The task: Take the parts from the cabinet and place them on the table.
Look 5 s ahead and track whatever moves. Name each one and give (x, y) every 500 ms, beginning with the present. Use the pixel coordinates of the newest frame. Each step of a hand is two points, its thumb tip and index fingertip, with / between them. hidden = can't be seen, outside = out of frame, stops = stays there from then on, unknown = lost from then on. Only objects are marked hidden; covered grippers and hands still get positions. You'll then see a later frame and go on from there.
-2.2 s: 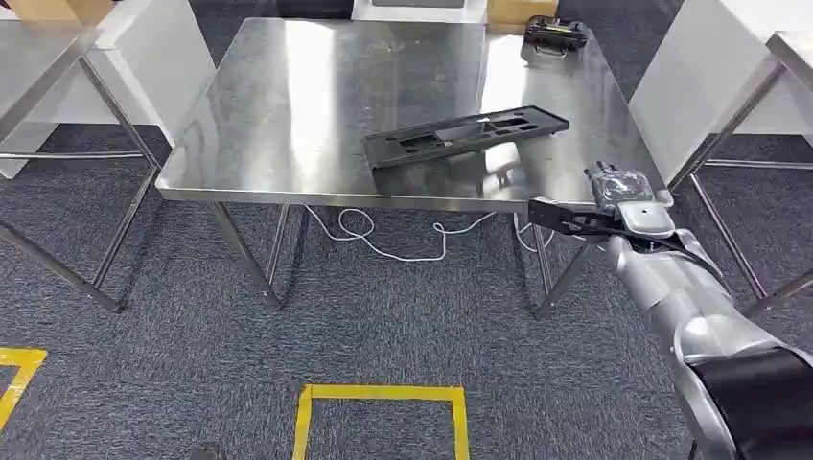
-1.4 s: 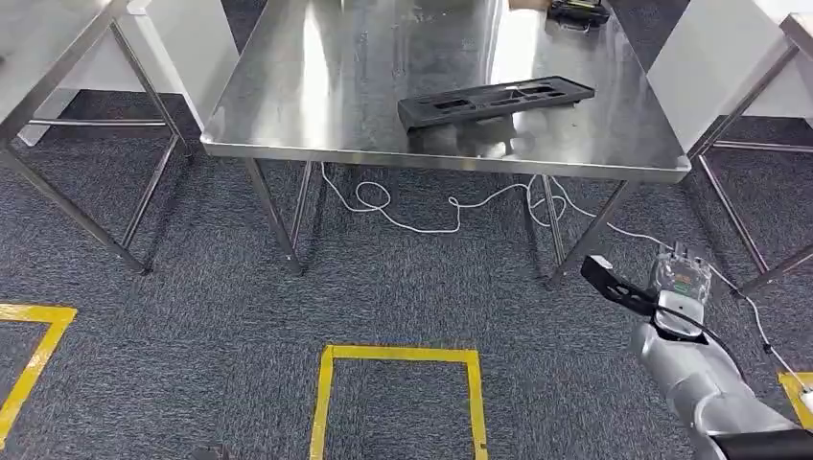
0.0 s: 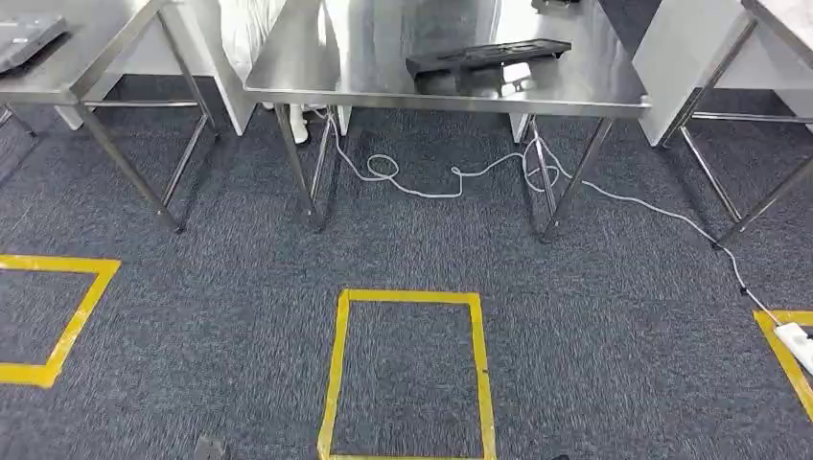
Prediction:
black license plate holder: (489, 56) (490, 34) (486, 10) (475, 10) (334, 44) (79, 113) hidden hidden hidden hidden hidden
human hand on the left: outside outside (235, 11)/(232, 22) (242, 17)/(242, 28) (180, 56)/(182, 68) (27, 116)/(22, 127) outside outside outside outside outside
human hand on the right: outside outside outside (428, 13)/(442, 9) (292, 20)/(312, 25) (98, 64)/(112, 76) outside outside outside outside outside

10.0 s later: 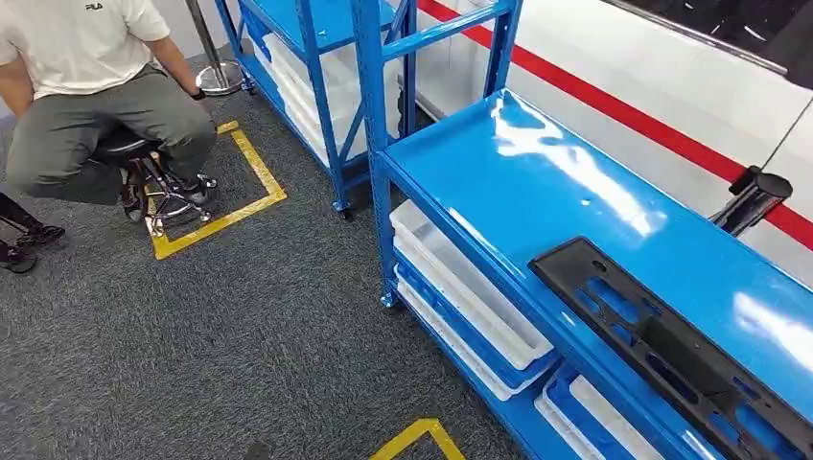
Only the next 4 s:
black license plate holder: (682, 358) (615, 315) (543, 279) (470, 244) (408, 227) (347, 216) (331, 205) (308, 202) (318, 200)

